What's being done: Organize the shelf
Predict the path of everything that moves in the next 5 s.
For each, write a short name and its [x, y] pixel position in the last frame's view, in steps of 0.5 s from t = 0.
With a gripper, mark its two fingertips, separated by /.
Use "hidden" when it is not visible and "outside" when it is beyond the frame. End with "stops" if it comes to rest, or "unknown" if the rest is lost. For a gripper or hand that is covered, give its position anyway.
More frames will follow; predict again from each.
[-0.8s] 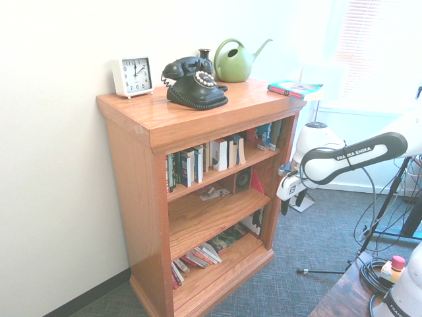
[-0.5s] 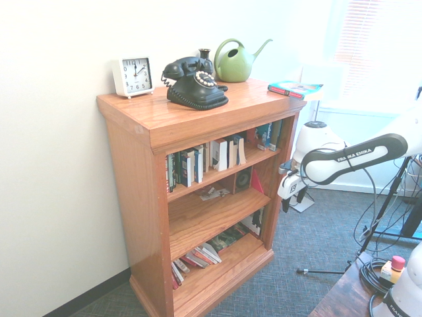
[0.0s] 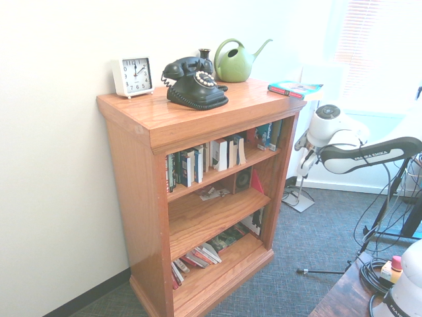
teal and red book: [295, 90] [295, 90] [295, 90] [295, 90] [295, 90] [295, 90] [295, 90] [294, 89] [296, 89] [304, 87] [313, 86]
gripper: [312, 166]/[301, 179] [329, 125]/[320, 142] [329, 100]/[322, 119] [320, 86]/[314, 106] [306, 84]/[301, 104] [309, 86]/[304, 105] [305, 83]/[300, 102] [302, 81]/[297, 97] [300, 86]/[297, 95] [300, 88]/[299, 91] [319, 82]/[317, 86]

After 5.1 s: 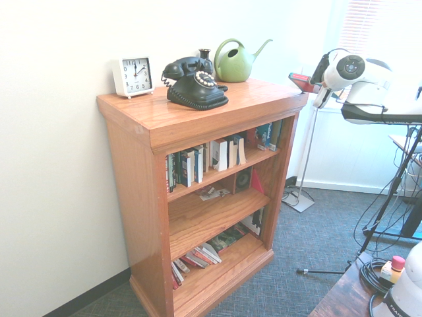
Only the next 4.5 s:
teal and red book: [315, 86] [316, 106] [318, 126] [310, 144] [288, 151] [272, 154] [262, 152] [254, 151] [250, 149] [249, 149]
gripper: [323, 83]/[321, 86] [339, 90]/[336, 93] [341, 117]/[338, 120] [317, 147]/[315, 150] [297, 159]/[295, 160] [279, 156]/[277, 158] [267, 152]/[265, 154] [257, 151]/[255, 152] [253, 148]/[251, 150] [252, 148]/[249, 149]

